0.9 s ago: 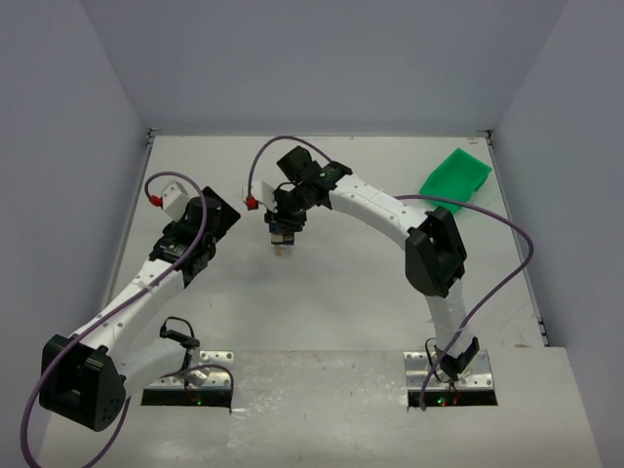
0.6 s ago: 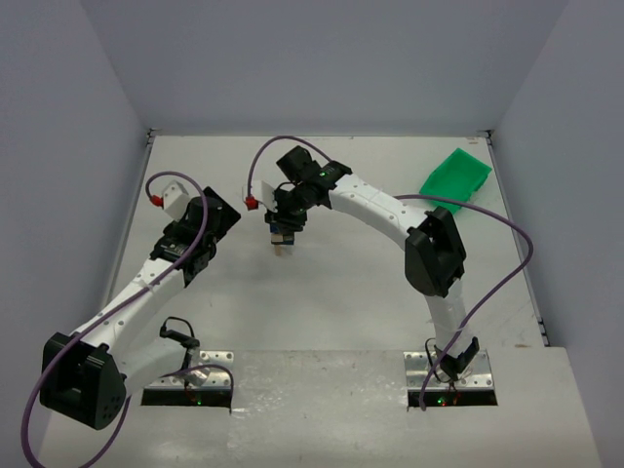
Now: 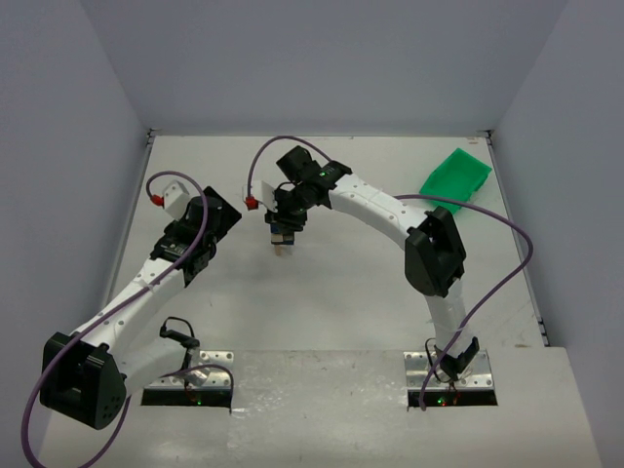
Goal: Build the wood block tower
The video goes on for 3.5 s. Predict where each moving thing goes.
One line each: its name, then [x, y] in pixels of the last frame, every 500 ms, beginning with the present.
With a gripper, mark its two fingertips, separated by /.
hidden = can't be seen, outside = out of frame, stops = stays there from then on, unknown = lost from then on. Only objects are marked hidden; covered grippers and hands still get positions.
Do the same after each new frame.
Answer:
robot's right gripper: [281, 232]/[281, 222] [281, 235]/[281, 225] [280, 235]/[280, 224] [279, 234]/[280, 224] [280, 235]/[281, 223] [282, 231]/[289, 198] [366, 242]/[397, 238] [384, 236]/[417, 242]

